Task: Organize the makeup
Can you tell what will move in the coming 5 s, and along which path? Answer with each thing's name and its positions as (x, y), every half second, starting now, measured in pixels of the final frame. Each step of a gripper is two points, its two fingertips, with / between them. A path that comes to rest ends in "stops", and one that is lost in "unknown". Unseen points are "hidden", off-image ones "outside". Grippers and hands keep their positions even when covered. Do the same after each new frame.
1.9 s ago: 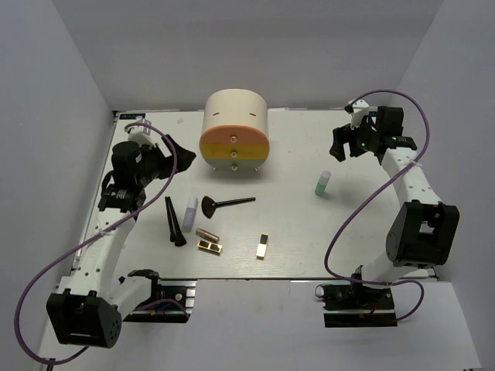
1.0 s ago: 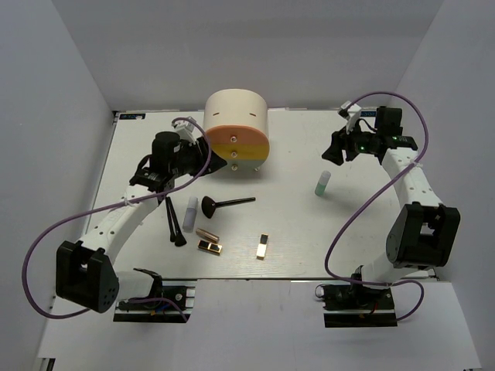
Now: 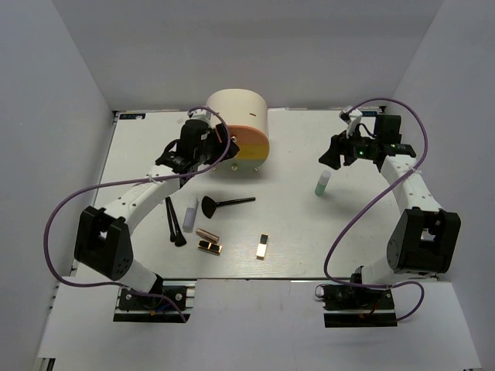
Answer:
orange drawer: (234, 134) (237, 131) (238, 129) (238, 129) (238, 129) (238, 128) (237, 130) (236, 141) (235, 143) stops
robot's left gripper: (222, 152)/(238, 148) (226, 145)/(238, 142) (234, 141)/(240, 139) (233, 141)/(244, 137) (233, 135)/(241, 132) (233, 138)/(242, 135) (235, 136)/(241, 135) (229, 152)/(235, 150) (224, 155)/(239, 151) (221, 158)/(237, 154) (212, 165)/(229, 160)
robot's right gripper: (319, 159)/(330, 151) (319, 160)/(330, 153) (319, 162)/(330, 154) (319, 162)/(330, 154) (319, 162)/(330, 154) (319, 162)/(329, 155) (319, 164)/(329, 156) (318, 165)/(330, 156) (319, 167)/(333, 155) (320, 186)/(334, 173) (319, 193)/(330, 181)

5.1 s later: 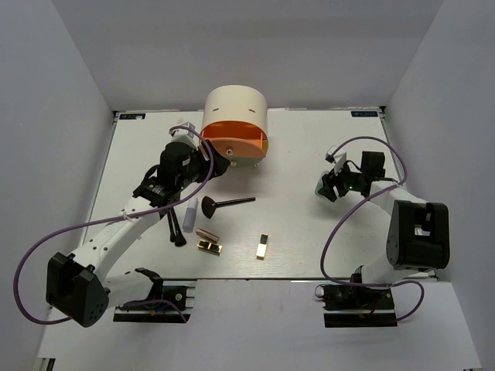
green bottle with white cap: (323, 183) (321, 169) (318, 149) (282, 114) (245, 107) (235, 115) (232, 119) (234, 112) (238, 115) stops
robot's left gripper: (211, 166)/(228, 161) (211, 167)/(228, 162) (201, 173)/(218, 168) (189, 180)/(206, 174) (183, 186)/(200, 179) (182, 187)/(199, 180) (182, 175)/(200, 168) (192, 135)/(216, 142) (191, 126)/(217, 139) (184, 135)/(210, 146) (183, 138)/(209, 147)
robot's right gripper: (319, 191)/(328, 180) (317, 184)/(322, 178) (314, 158)/(317, 151) (272, 115)/(274, 106) (239, 114)/(241, 104) (226, 118)/(229, 111) (227, 114)/(230, 112) (232, 104)/(235, 106) (236, 110)/(239, 115) (239, 110)/(242, 117) (235, 111)/(237, 119)

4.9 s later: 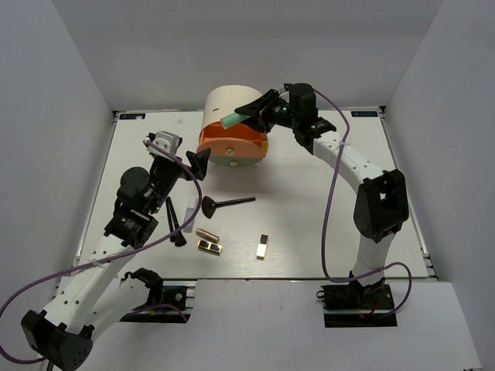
green bottle with white cap: (237, 117) (237, 117) (234, 121) (231, 115) (228, 122) (226, 124) (228, 124) (229, 124) hidden hidden hidden
robot's left gripper: (183, 138)/(209, 147) (184, 140)/(209, 149) (183, 142)/(209, 150) (182, 142)/(208, 151) (182, 143)/(207, 151) (182, 143)/(207, 151) (182, 144)/(208, 152) (183, 144)/(208, 152) (183, 144)/(208, 152) (183, 148)/(208, 154) (187, 177)/(188, 177)
robot's right gripper: (236, 111)/(238, 119) (236, 110)/(238, 117) (232, 114)/(235, 120) (225, 112)/(229, 110) (221, 123)/(224, 115) (220, 126)/(222, 118) (222, 125)/(224, 117) (223, 126)/(225, 117) (223, 130)/(227, 112) (226, 123)/(227, 117) (261, 140)/(260, 115)

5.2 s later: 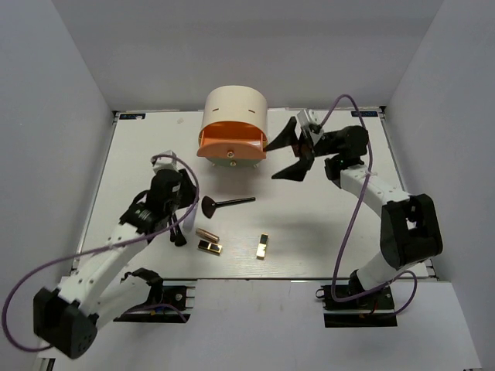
lavender bottle with white cap: (190, 214) (190, 214) (190, 214) (190, 214) (191, 214) (190, 195) (200, 152) (214, 121) (226, 121) (231, 126) (232, 126)
robot's left gripper: (185, 192)/(197, 189) (181, 209)/(199, 206) (182, 205)/(199, 202) (181, 209)/(195, 207) (187, 217)/(197, 216) (187, 207)/(195, 206) (201, 151)/(209, 155) (218, 113)/(223, 121) (226, 115)/(230, 125) (232, 128)/(235, 137) (232, 123)/(236, 132)
robot's right gripper: (270, 174)/(263, 149) (281, 180)/(274, 168) (276, 96)/(269, 73) (245, 82)/(253, 67) (250, 91)/(255, 83) (252, 97)/(256, 91) (254, 96)/(257, 91) (265, 97)/(268, 93) (276, 96)/(279, 92) (280, 97)/(283, 93) (281, 99)/(284, 96)

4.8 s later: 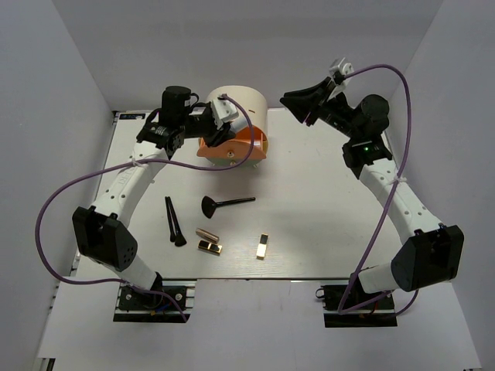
orange drawer: (232, 145) (232, 145) (231, 146) (231, 145) (231, 144) (231, 133) stops
lavender bottle with white cap: (233, 127) (231, 125) (228, 130) (242, 142) hidden hidden hidden hidden hidden hidden hidden
robot's left gripper: (232, 125)/(235, 134) (230, 123)/(234, 132) (228, 122)/(234, 135) (218, 114)/(218, 114) (190, 153)/(199, 153) (183, 180)/(201, 175) (186, 183)/(204, 178) (202, 177)/(213, 173) (223, 164)/(228, 160) (230, 151)/(236, 146) (233, 151)/(236, 149)
robot's right gripper: (281, 97)/(284, 94) (282, 100)/(285, 96) (283, 99)/(286, 95) (272, 127)/(277, 114) (243, 158)/(243, 158) (234, 143)/(234, 143) (235, 135)/(235, 135) (233, 154)/(234, 148) (256, 143)/(256, 143) (268, 146)/(268, 146) (270, 144)/(270, 144)

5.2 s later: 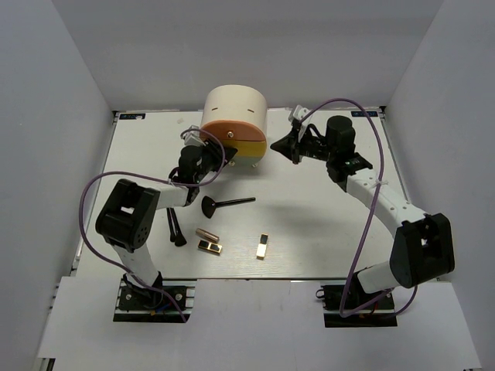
black fan brush: (226, 204) (226, 204) (226, 204) (226, 204) (226, 204) (226, 205) (227, 208) (231, 215) (233, 215) (230, 186) (226, 142)
robot's left gripper: (233, 152)/(236, 150) (230, 169)/(233, 167) (224, 174)/(235, 168) (192, 181)/(204, 172) (164, 212)/(176, 198) (164, 217)/(175, 202) (164, 218)/(176, 203) (168, 226)/(182, 212) (169, 225)/(183, 213) (162, 219)/(171, 213) (160, 226)/(170, 218)
robot's right gripper: (271, 145)/(271, 145) (269, 151)/(270, 149) (267, 180)/(266, 170) (255, 212)/(254, 208) (237, 214)/(235, 204) (231, 206)/(230, 196) (234, 212)/(232, 205) (238, 215)/(237, 212) (247, 227)/(246, 224) (232, 190)/(232, 187) (231, 146)/(232, 143)

